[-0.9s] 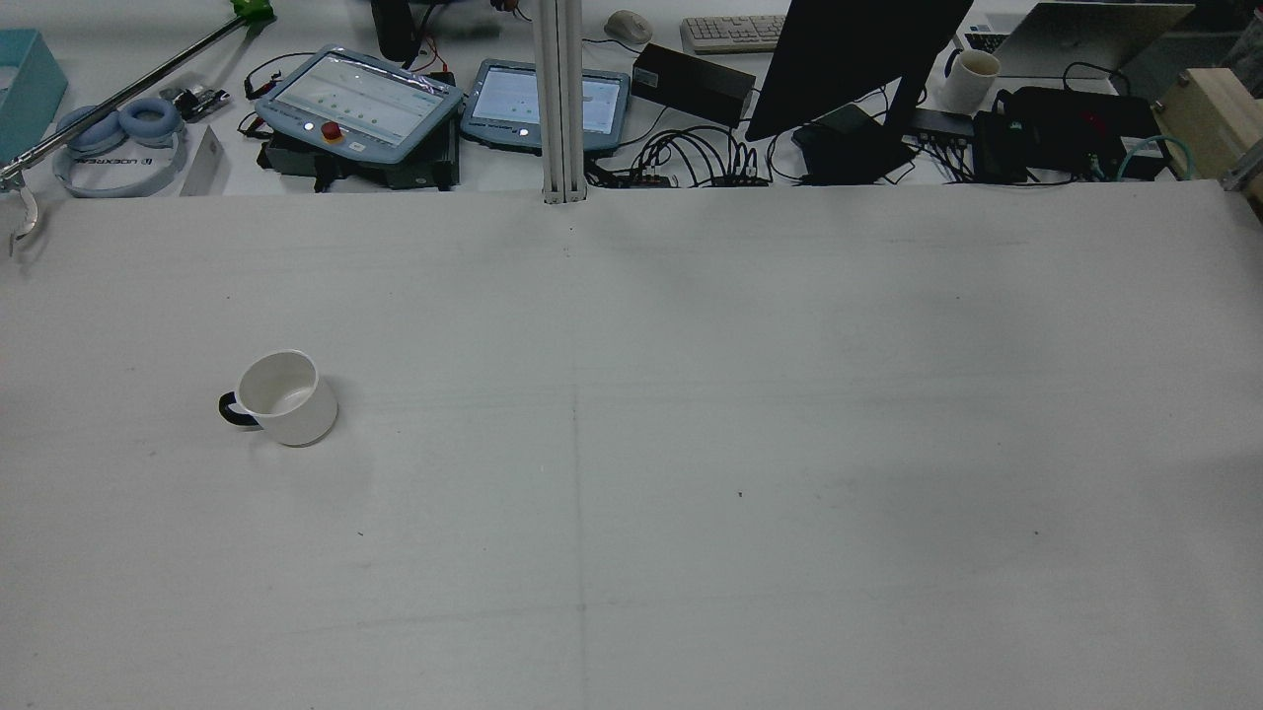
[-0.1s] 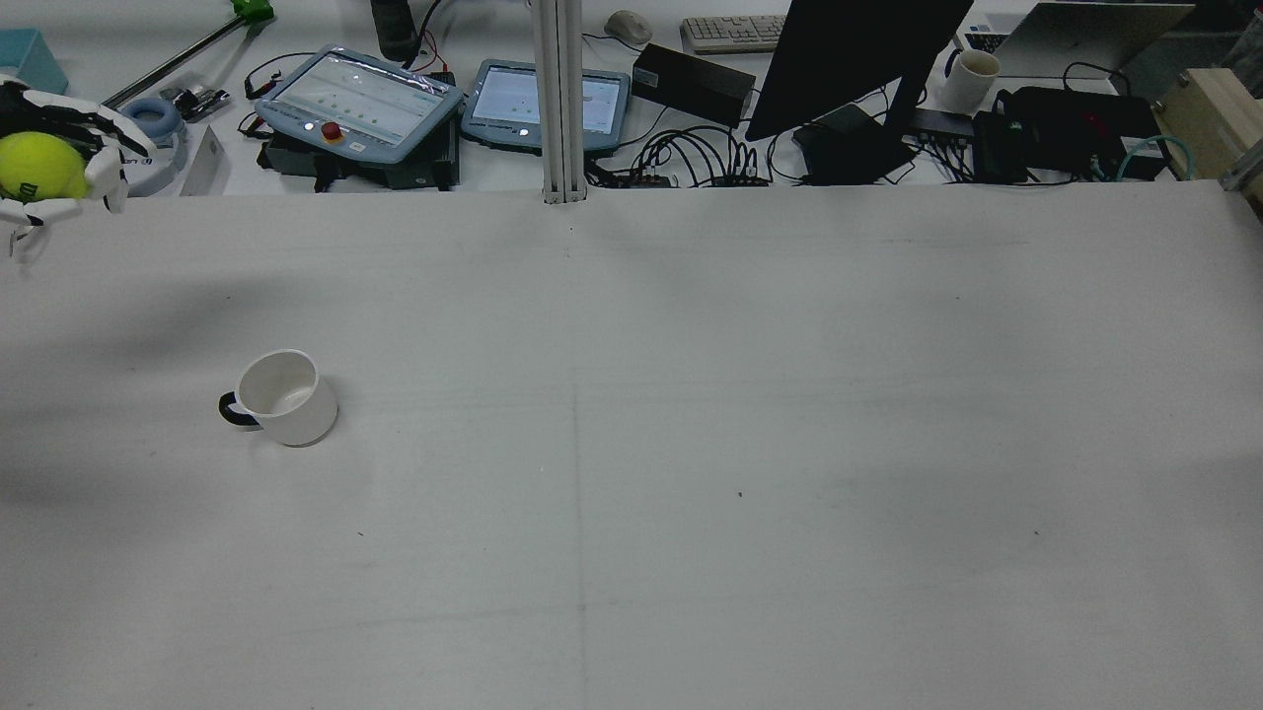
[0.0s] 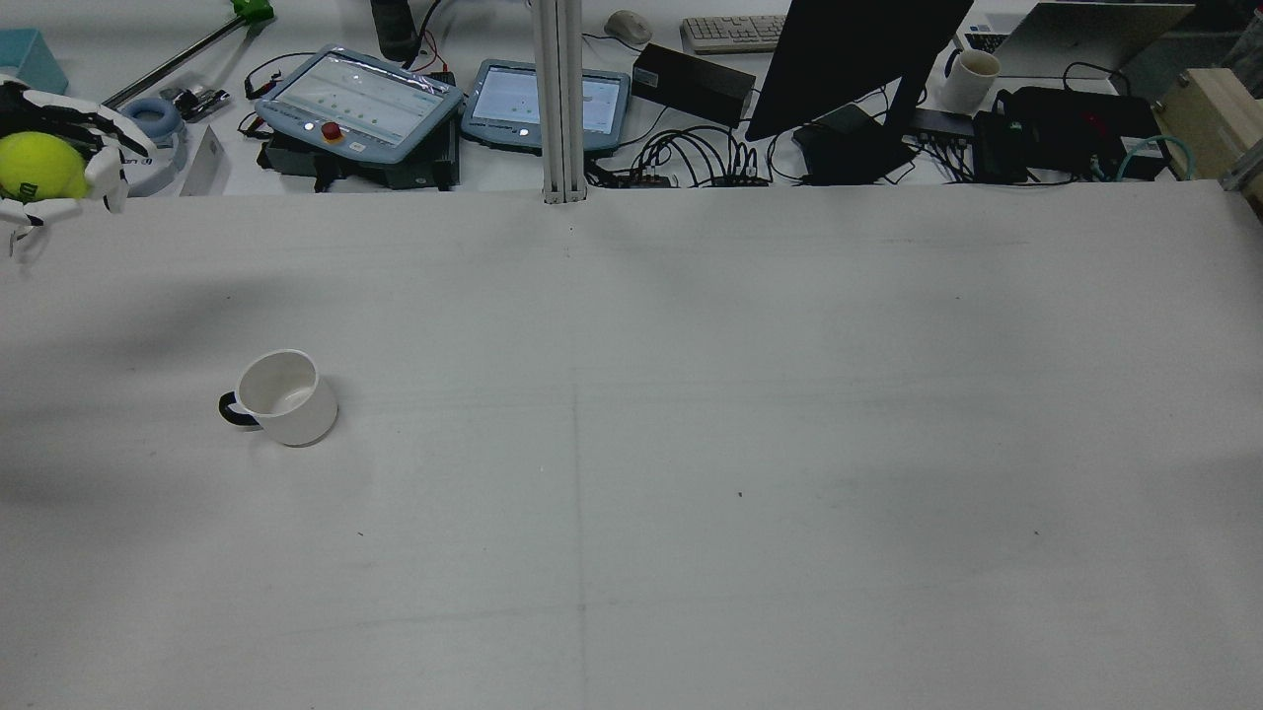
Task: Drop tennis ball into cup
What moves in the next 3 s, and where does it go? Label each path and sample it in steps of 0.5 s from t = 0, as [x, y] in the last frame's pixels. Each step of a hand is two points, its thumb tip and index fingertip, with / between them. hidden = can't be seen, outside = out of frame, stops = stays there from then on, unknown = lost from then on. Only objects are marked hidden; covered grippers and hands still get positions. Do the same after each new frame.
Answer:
yellow tennis ball: [38, 174] [150, 278] [173, 303] [215, 351] [281, 391] stops
robot hand: [81, 205]/[152, 158] [184, 311]/[248, 267] [203, 336]/[293, 257] [189, 325]/[290, 231] [161, 330]/[288, 225] [63, 258]/[206, 135] outside

